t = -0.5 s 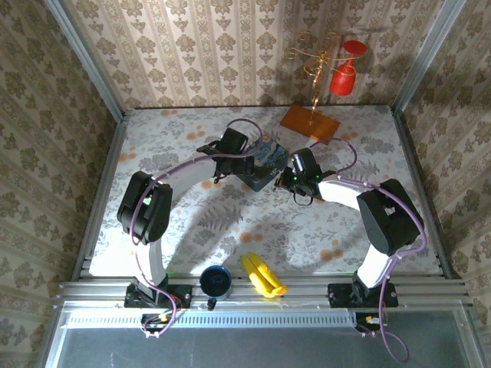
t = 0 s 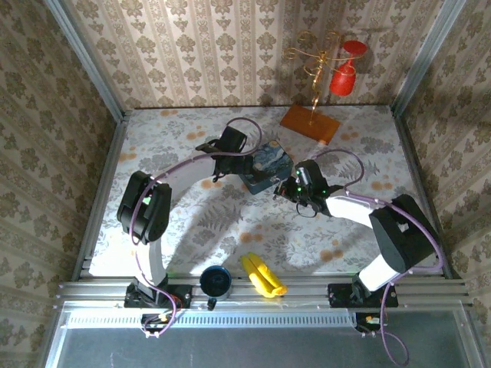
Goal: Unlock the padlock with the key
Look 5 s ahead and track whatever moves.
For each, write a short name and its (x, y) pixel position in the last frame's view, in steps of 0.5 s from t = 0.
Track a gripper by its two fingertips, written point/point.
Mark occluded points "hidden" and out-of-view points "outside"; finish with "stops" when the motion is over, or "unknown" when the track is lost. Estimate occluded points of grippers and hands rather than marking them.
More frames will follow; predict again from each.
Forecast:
blue Starry Night tin box: (265, 167) (268, 170) (272, 173) (272, 173) (271, 171) (271, 170) (270, 170) (266, 168) (261, 166) (256, 163) (255, 163)
small black padlock: (278, 188) (281, 191) (284, 193) (284, 193) (285, 191) (285, 189) (284, 188) (287, 187) (293, 187) (299, 190) (302, 190)
small silver key with ring: (275, 196) (277, 199) (279, 202) (279, 202) (280, 200) (280, 197) (279, 194) (282, 193) (289, 194) (295, 197) (299, 199)
robot's left gripper: (219, 164)/(245, 166) (220, 165)/(245, 168) (230, 176)/(256, 180) (234, 179)/(260, 180) (233, 178)/(258, 178) (233, 177)/(258, 178) (232, 177)/(258, 178) (232, 177)/(258, 178) (227, 176)/(252, 175) (220, 169)/(237, 167) (225, 167)/(244, 163)
robot's right gripper: (283, 189)/(283, 189) (285, 196)/(285, 196) (286, 196)/(286, 196) (287, 196)/(287, 196) (289, 193)/(289, 193) (289, 190)/(289, 190) (288, 189)/(288, 189) (290, 188)/(290, 188) (298, 185)/(298, 185) (305, 189)/(305, 189) (305, 188)/(305, 188)

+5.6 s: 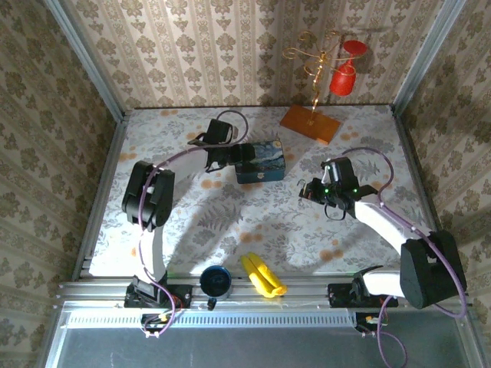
robot's left gripper: (235, 159)/(252, 155) (236, 156)/(256, 150) (205, 156)/(226, 147) (182, 167)/(203, 156) (158, 172)/(180, 160) (133, 186)/(158, 174) (129, 177)/(157, 171) (133, 172)/(160, 168) (137, 177)/(164, 175) (147, 175)/(173, 174) (150, 173)/(176, 174)
robot's right gripper: (307, 191)/(307, 191) (314, 188)/(314, 188) (308, 183)/(308, 184) (307, 182)/(308, 183) (315, 179)/(321, 182) (327, 172)/(352, 181) (348, 181)/(375, 192) (356, 180)/(383, 193) (345, 179)/(374, 187) (335, 178)/(364, 181) (328, 176)/(356, 176)

